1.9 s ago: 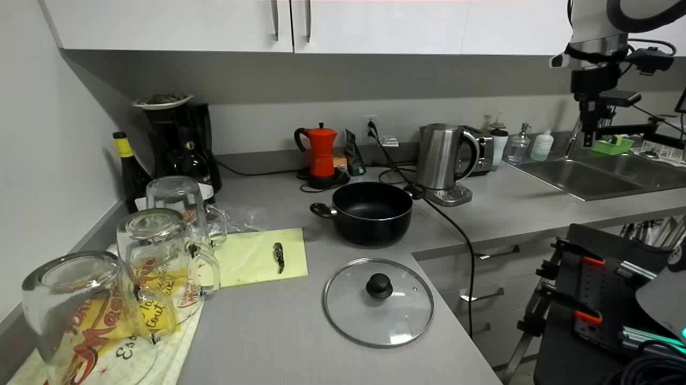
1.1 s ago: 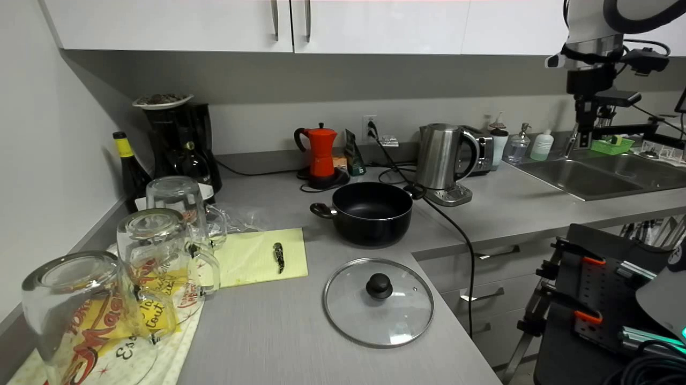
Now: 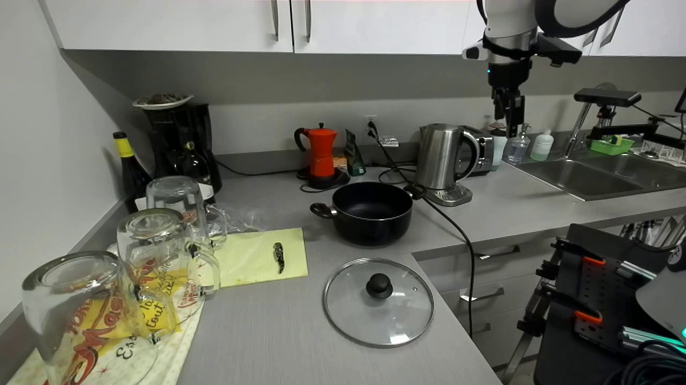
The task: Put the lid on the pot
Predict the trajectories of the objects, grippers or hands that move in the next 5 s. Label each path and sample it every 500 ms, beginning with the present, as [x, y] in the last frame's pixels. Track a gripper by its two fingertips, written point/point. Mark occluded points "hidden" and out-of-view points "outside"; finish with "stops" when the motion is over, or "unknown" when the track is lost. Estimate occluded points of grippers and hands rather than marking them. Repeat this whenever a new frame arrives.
gripper: [498, 118]/[509, 136] [460, 118]/[476, 138] [427, 132]/[449, 152] [400, 155]/[426, 175] [390, 189]/[421, 207] [381, 214]/[414, 228] [371, 235]/[406, 246] [363, 251]/[398, 259] [357, 262]/[393, 269] [357, 268]/[394, 274] [360, 274]/[398, 280]

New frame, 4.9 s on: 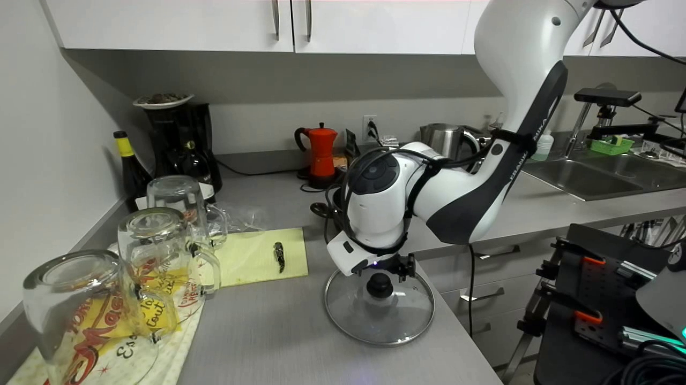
glass lid with black knob: [378, 302] [378, 302] [378, 301] [377, 302] [377, 279] [377, 256] [375, 236] [373, 215] [377, 199] [385, 186] [385, 181]
gripper: [359, 272]/[397, 278] [365, 279]/[397, 284] [368, 279]/[388, 282] [368, 280]/[388, 284] [367, 260]/[387, 265] [368, 231]/[387, 238] [368, 209]/[385, 218] [370, 192]/[383, 202] [377, 179]/[389, 188] [386, 168]/[395, 177] [386, 163]/[394, 171]

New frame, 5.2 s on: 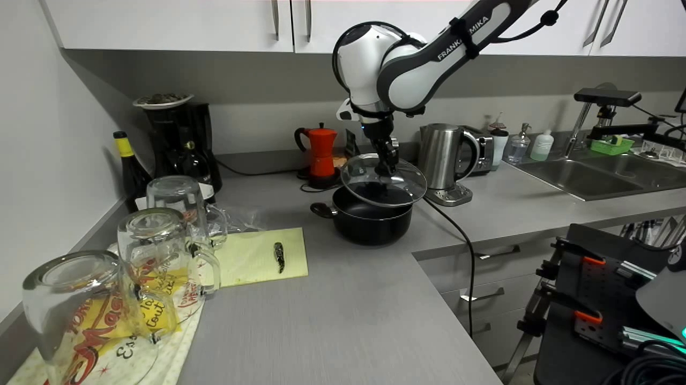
glass lid with black knob: [384, 180] [379, 180] [374, 183] [370, 188] [370, 191] [371, 194] stops
gripper: [384, 163]/[392, 171] [380, 163]/[387, 171] [375, 166]/[381, 174] [370, 172]/[377, 180] [370, 176]/[376, 184] [370, 178]/[377, 186] [371, 180]/[378, 187] [372, 182]/[379, 189] [372, 181]/[381, 190] [370, 174]/[383, 187] [370, 173]/[382, 186]

